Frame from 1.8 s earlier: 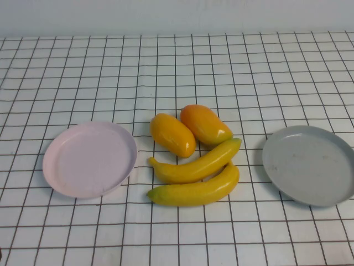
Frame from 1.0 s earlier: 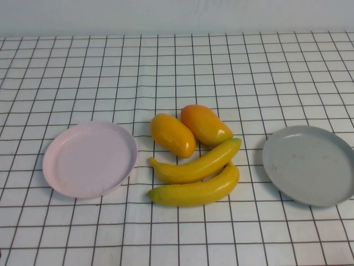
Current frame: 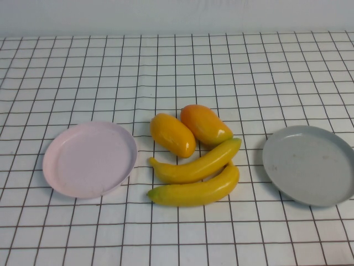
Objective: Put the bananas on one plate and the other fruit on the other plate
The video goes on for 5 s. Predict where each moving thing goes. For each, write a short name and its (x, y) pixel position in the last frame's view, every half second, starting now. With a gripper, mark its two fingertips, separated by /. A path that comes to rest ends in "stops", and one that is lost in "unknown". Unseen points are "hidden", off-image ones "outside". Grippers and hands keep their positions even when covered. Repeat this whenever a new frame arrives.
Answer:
yellow-orange mango: (173, 135) (173, 135) (173, 135) (173, 135) (174, 132) (173, 127) (171, 123) (170, 119) (170, 114) (170, 109) (170, 100)
orange mango with green tip: (206, 125) (206, 125) (206, 125) (206, 125) (207, 125) (207, 122) (206, 119) stops
robot's left gripper: outside (65, 139)/(83, 149) (140, 112)/(154, 147) (172, 105)/(169, 142) (178, 121)/(173, 154) (175, 104)/(176, 112) (159, 84)/(175, 104) (170, 103)/(191, 118) (148, 102)/(170, 116) (153, 118)/(174, 130) (156, 112)/(177, 124)

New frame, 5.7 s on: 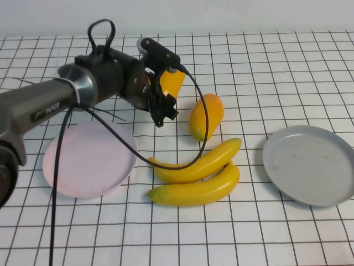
yellow-orange mango: (169, 89) (103, 137) (86, 164) (82, 164) (81, 164) hidden hidden (81, 164) (76, 166) stops
orange mango with green tip: (206, 117) (206, 117) (206, 117) (206, 117) (206, 117) (204, 117) (181, 117) (125, 137) (109, 149) (110, 147) (112, 152)
robot's left gripper: (147, 96)/(166, 109) (82, 155)/(107, 165) (56, 176)/(90, 184) (128, 72)/(161, 88) (186, 98)/(212, 113) (193, 114)/(218, 126) (166, 89)/(189, 104) (114, 130)/(140, 144) (95, 141)/(122, 154) (96, 140)/(123, 152) (96, 144)/(129, 158)

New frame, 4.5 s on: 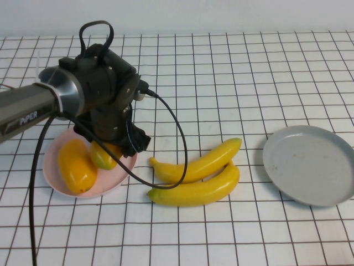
orange mango with green tip: (110, 147) (112, 152) (115, 157) stops
robot's left gripper: (96, 140)/(123, 152) (96, 144)/(129, 158) (84, 84)/(117, 98) (7, 144)/(7, 144) (17, 176)/(17, 176) (21, 206)/(21, 206) outside outside outside stops

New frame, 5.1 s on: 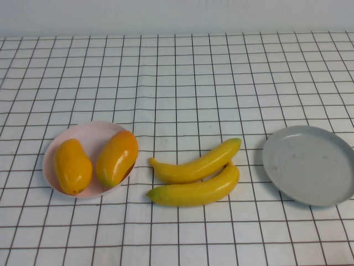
yellow banana: (197, 191) (197, 191) (197, 191) (197, 191) (197, 191) (197, 191) (197, 191) (198, 192) (215, 176) (336, 145) (340, 154)
robot's right gripper: outside outside outside outside outside (322, 187)/(334, 173) (244, 205)/(247, 179) (203, 215)/(202, 186) (207, 191)/(213, 173) (344, 154)/outside (324, 160)/(341, 154)

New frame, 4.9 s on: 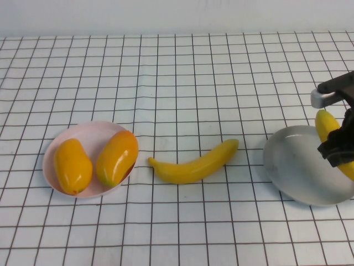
yellow banana: (195, 166) (195, 166) (195, 166) (200, 168) (230, 167) (297, 168) (301, 170) (306, 172) stops
yellow banana: (343, 151) (329, 163) (327, 163) (328, 163) (328, 163) (328, 163) (327, 161) stops
robot's right gripper: (334, 162)/(351, 155) (305, 150)/(329, 143) (221, 159)/(226, 136) (200, 188)/(198, 165) (198, 173)/(203, 157) (284, 163)/(300, 155) (297, 167)/(314, 161) (297, 140)/(308, 136) outside outside outside

